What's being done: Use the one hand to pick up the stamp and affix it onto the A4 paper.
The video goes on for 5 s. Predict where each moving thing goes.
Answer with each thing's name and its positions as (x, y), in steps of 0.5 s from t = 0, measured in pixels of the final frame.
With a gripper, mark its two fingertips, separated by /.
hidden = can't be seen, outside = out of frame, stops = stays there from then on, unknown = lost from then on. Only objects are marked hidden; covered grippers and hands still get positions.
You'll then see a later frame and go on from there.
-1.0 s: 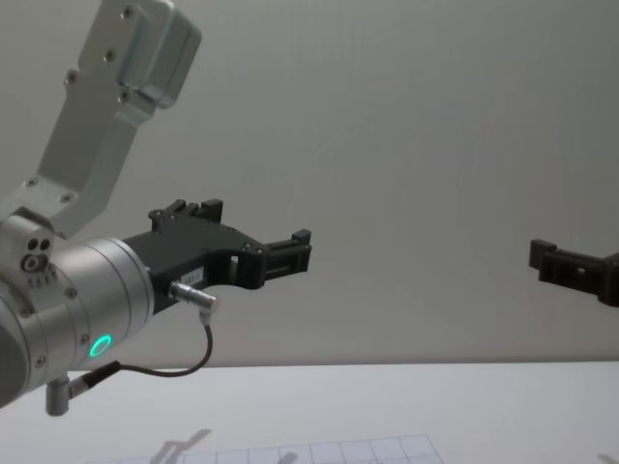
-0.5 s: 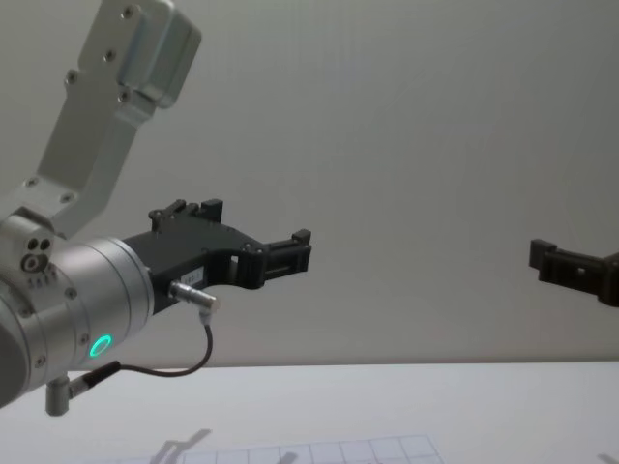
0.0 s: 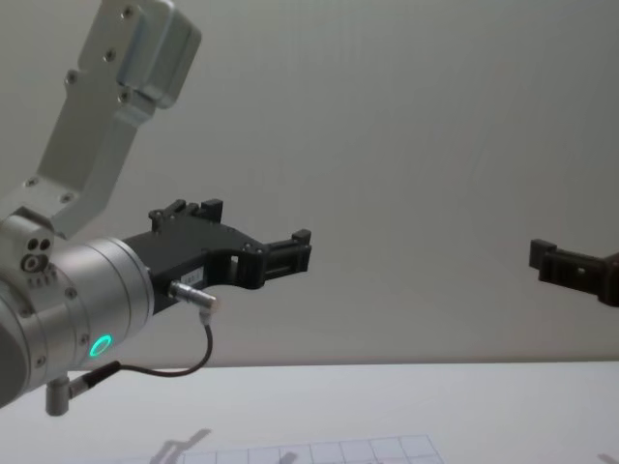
wooden stamp: hidden hidden hidden hidden hidden hidden hidden hidden (602, 396) (520, 371) (439, 438)
right gripper: (536, 251)/(617, 222) (572, 268)/(617, 239) outside outside outside outside outside outside outside (499, 388)/(534, 369) (420, 457)/(457, 436)

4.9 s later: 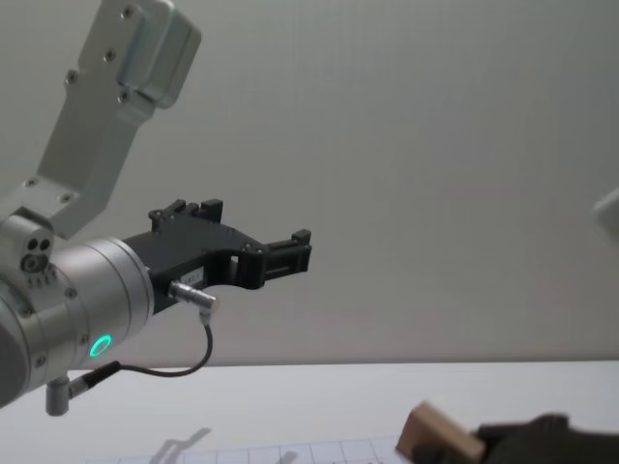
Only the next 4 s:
wooden stamp: (439, 438) hidden hidden (432, 411) (519, 343) hidden hidden hidden hidden
right gripper: (420, 457)/(457, 436) outside outside (417, 420)/(451, 411) (501, 356)/(534, 341) outside outside outside outside

